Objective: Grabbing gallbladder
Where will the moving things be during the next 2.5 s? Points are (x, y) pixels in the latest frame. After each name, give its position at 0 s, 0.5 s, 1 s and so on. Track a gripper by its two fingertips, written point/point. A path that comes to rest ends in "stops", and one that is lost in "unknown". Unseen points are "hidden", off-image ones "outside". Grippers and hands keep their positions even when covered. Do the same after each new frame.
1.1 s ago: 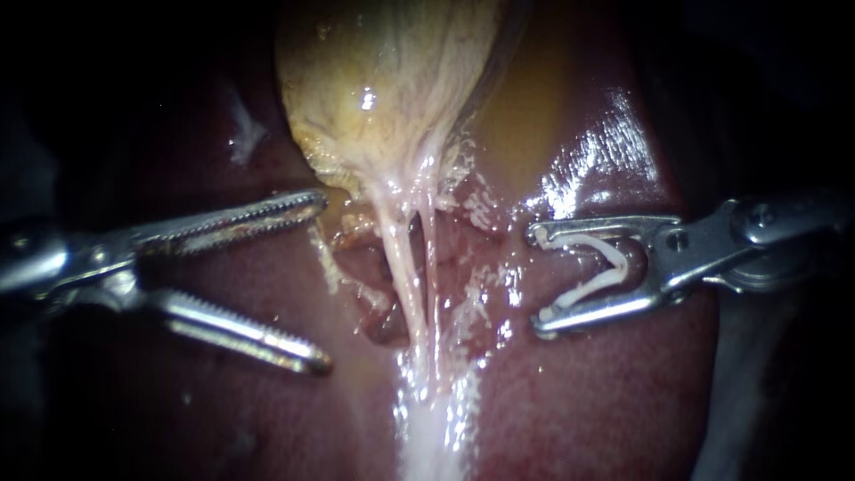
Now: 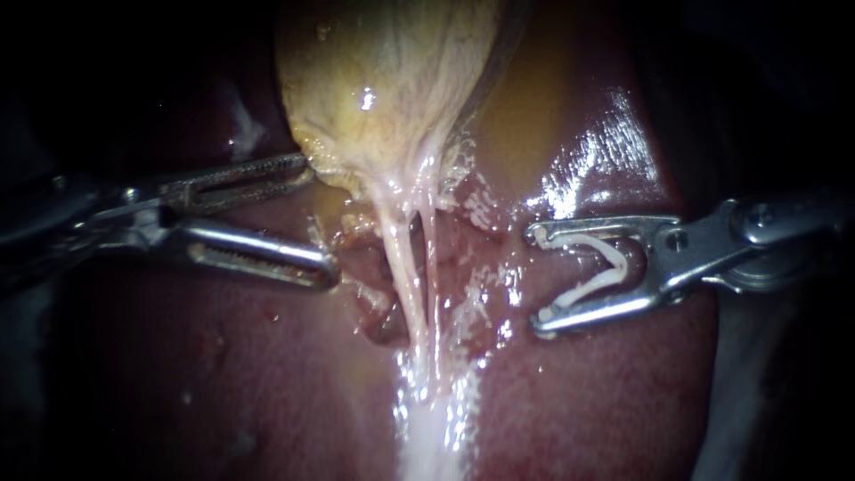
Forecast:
left gripper: (310, 163)/(337, 275) (332, 164)/(349, 237) (353, 164)/(362, 199) (360, 171)/(364, 183) (347, 187)/(351, 200) (333, 203)/(337, 216)

